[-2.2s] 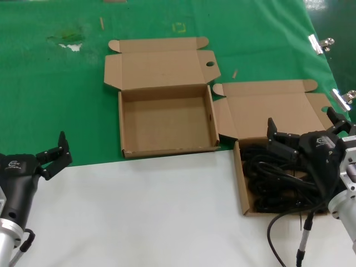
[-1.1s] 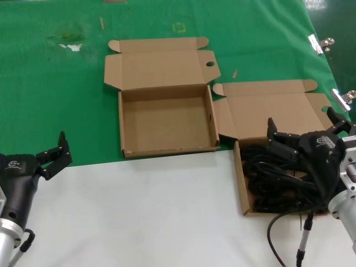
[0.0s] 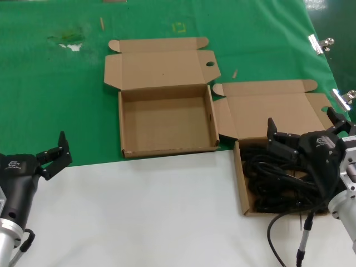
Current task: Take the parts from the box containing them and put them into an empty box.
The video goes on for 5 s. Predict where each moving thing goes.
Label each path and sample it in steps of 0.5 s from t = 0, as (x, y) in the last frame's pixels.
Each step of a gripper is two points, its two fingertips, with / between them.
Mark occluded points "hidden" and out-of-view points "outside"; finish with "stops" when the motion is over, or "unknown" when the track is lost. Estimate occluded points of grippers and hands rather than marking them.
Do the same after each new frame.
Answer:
robot's left gripper: outside/(62, 132) outside/(62, 132) outside/(62, 132) outside/(62, 132) (1, 131)/(59, 131) (8, 128)/(53, 128) (23, 124)/(42, 124) (30, 124)/(36, 124) stops
robot's right gripper: (272, 120)/(329, 110) (272, 120)/(329, 110) (272, 120)/(329, 110) (272, 120)/(329, 110) (272, 120)/(329, 110) (276, 119)/(333, 107) (278, 121)/(333, 93) (293, 141)/(336, 94) (317, 197)/(333, 140) (323, 222)/(327, 164) (328, 222)/(329, 172)

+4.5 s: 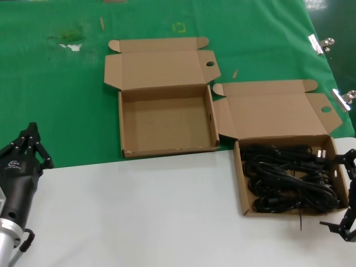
bundled black power cable: (292, 184) (292, 184) (292, 182) (291, 173) (290, 163) (269, 122) (209, 94) (169, 105) (166, 114) (171, 117) (173, 118)
robot's right gripper: (323, 222)/(327, 164) (328, 222)/(329, 172) (323, 212)/(324, 176) (319, 199)/(320, 184) (319, 180)/(319, 174) (304, 119)/(306, 114) (229, 90)/(230, 85) (179, 108)/(180, 103) (181, 116)/(182, 112) (188, 116)/(189, 108) (204, 100)/(209, 83)

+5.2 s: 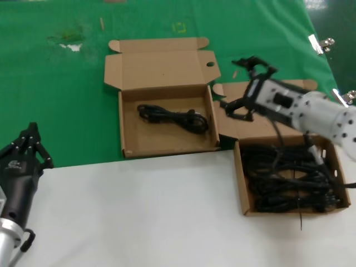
robot's left gripper: (31, 124)/(35, 124) (31, 124)/(35, 124) (30, 124)/(36, 124) (22, 125)/(43, 125) (8, 128)/(54, 128) outside/(61, 132) stops
robot's right gripper: (221, 93)/(232, 68) (263, 98)/(292, 60) (259, 104)/(296, 60) (250, 104)/(296, 60) (248, 101)/(300, 65) (253, 102)/(309, 76) (263, 109)/(320, 94) (269, 115)/(326, 105) stops

